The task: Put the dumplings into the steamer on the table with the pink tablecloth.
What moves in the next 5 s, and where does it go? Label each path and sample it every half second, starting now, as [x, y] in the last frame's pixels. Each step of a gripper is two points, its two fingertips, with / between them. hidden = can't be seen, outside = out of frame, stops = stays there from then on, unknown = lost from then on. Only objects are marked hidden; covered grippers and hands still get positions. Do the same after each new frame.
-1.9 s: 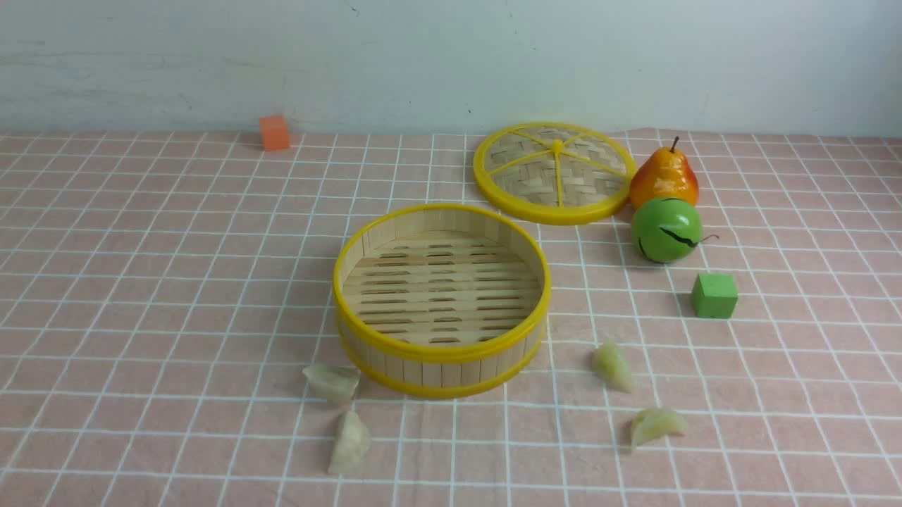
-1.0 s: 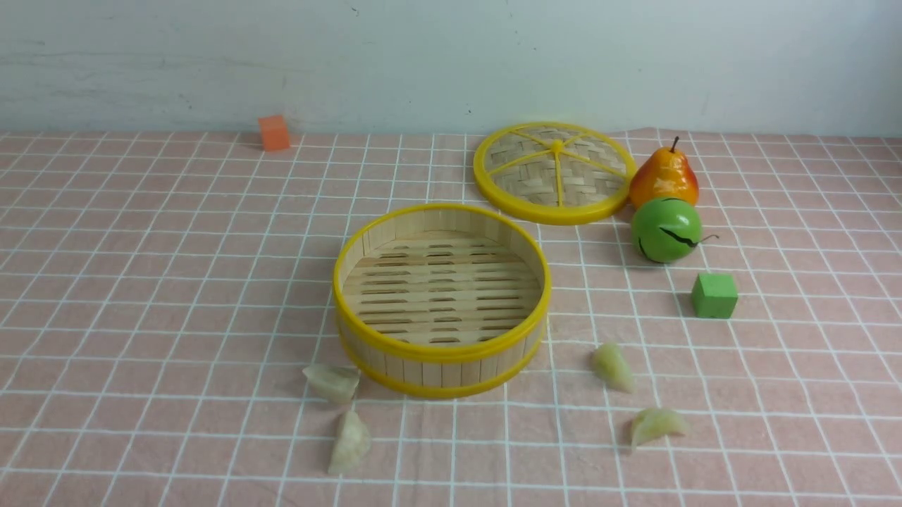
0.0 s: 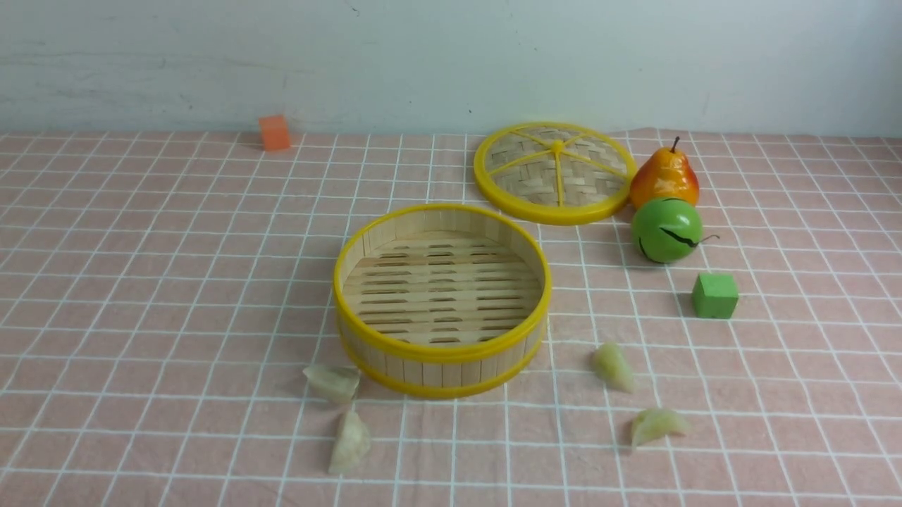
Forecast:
white dumpling: [331, 382] [331, 382] [331, 382] [331, 382] [331, 382] [332, 382] [334, 382] [336, 383] [319, 348] [297, 304] [375, 295]
robot's left gripper: outside outside outside/[64, 499] outside/[59, 484] [102, 440]/[102, 440] [236, 457]/[252, 458] [297, 398]/[354, 375] [314, 405]/[365, 376] [319, 400]/[342, 389] [290, 307]/[318, 309] [445, 259]/[469, 262]
robot's right gripper: outside outside outside outside outside [752, 475]/[753, 474] [790, 467]/[793, 464] [821, 491]/[823, 486] [817, 487]/[821, 482] [813, 478]/[818, 471] outside

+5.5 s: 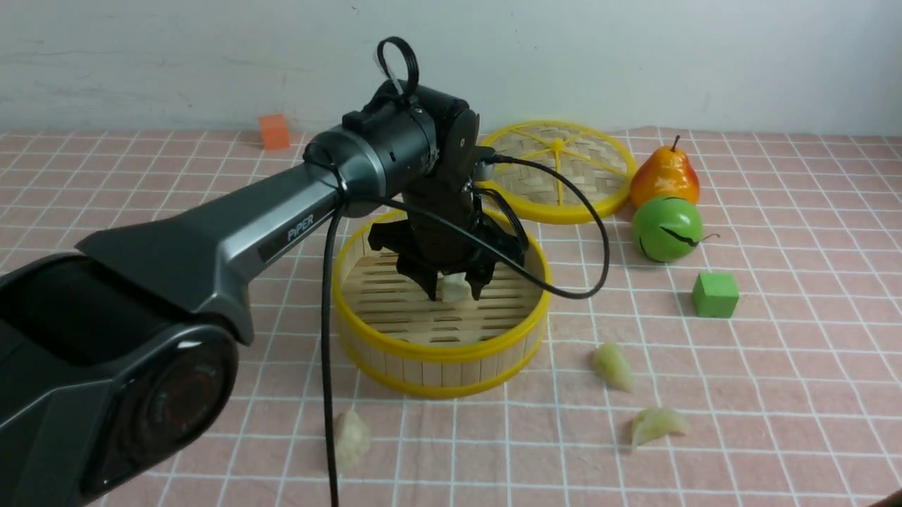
white dumpling: [348, 441] [348, 441] [348, 441] [345, 442] [353, 417] [379, 353] [404, 290] stops
pale green dumpling: [612, 366] [612, 366] [612, 366] [612, 366] [612, 366] [612, 366] [612, 366] [612, 366] [612, 366] [603, 350] [583, 311]
robot's left gripper: [448, 287]/[486, 291] [373, 171]/[438, 182] [271, 399]/[336, 415] [327, 437]/[384, 446] [349, 385]/[377, 390] [418, 245]/[445, 250] [407, 288]/[430, 290] [375, 222]/[424, 228] [273, 73]/[287, 74] [161, 330]/[161, 330] outside
robot's right gripper: outside [783, 443]/[790, 434] [778, 434]/[786, 423] [778, 460]/[786, 448] [776, 463]/[784, 450] [758, 472]/[766, 460] [763, 492]/[774, 478] [846, 395]/[865, 387] [802, 324]/[822, 321] [609, 333]/[651, 312] [593, 381]/[620, 369]

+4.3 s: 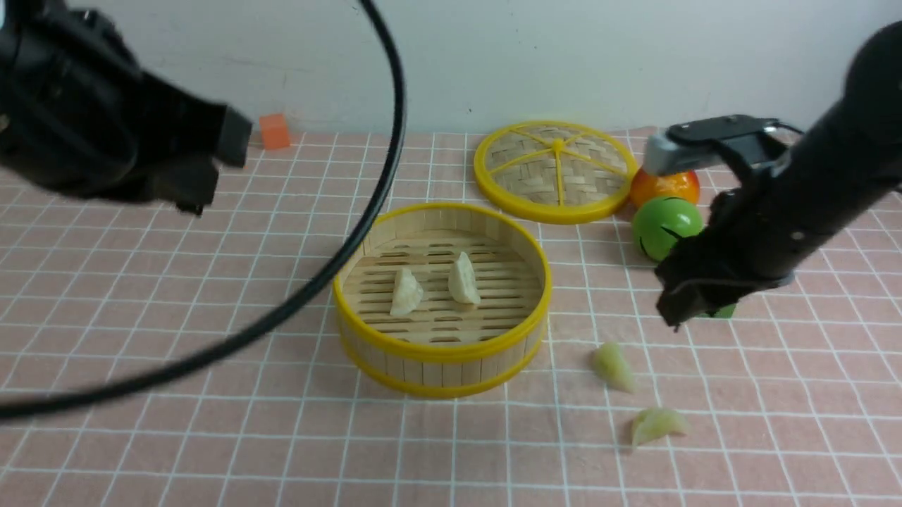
pale green dumpling: [612, 366] [591, 326] [571, 287] [471, 302] [432, 329] stops
pale green dumpling: [657, 425] [657, 425] [657, 425] [657, 425] [657, 425] [657, 425] [657, 425] [655, 427] [635, 398] hidden hidden
robot's left gripper: [210, 174]/[210, 174] [60, 498]/[60, 498] outside [15, 490]/[15, 490] [16, 488]/[16, 488] [25, 475]/[26, 476] [29, 479]/[32, 479] [50, 493]/[53, 493] [52, 495]/[56, 497] [60, 468]/[66, 470] [53, 460]/[60, 462]
robot's right gripper: [670, 316]/[703, 305] [588, 373]/[629, 355] [582, 333]/[603, 323] [421, 307]/[442, 293] [416, 340]/[451, 316] [540, 273]/[582, 237] [691, 428]/[722, 386] [655, 448]/[673, 406] [644, 441]/[652, 425] [570, 257]/[588, 248] [499, 279]/[516, 273]

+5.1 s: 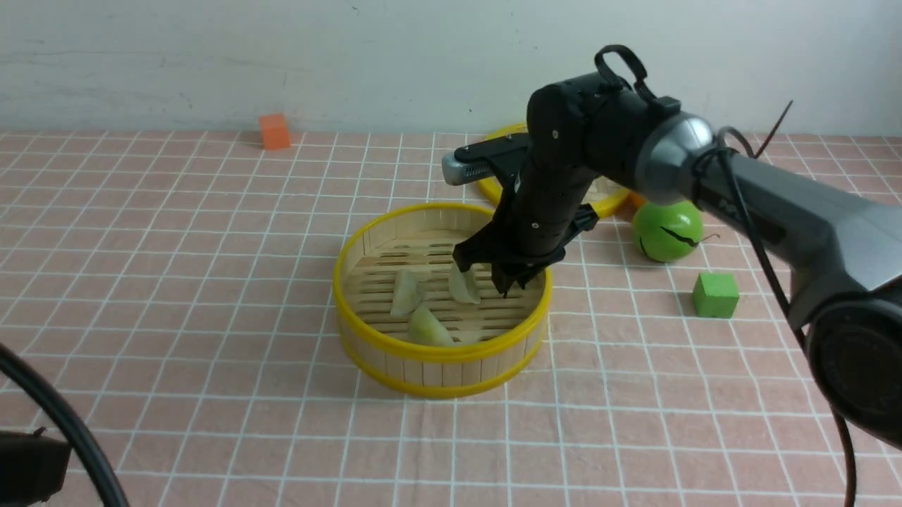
robot's left gripper: [50, 459]/[57, 461] outside [37, 500]/[45, 504] [36, 499]/[47, 504] [35, 499]/[48, 505] [35, 499]/[49, 506] [35, 500]/outside [34, 504]/outside [34, 506]/outside [33, 486]/[46, 491] outside
robot's right gripper: [499, 285]/[515, 279] [501, 273]/[539, 260] [591, 191]/[592, 191] [801, 226]/[801, 226] outside [899, 367]/[899, 367] outside outside stops

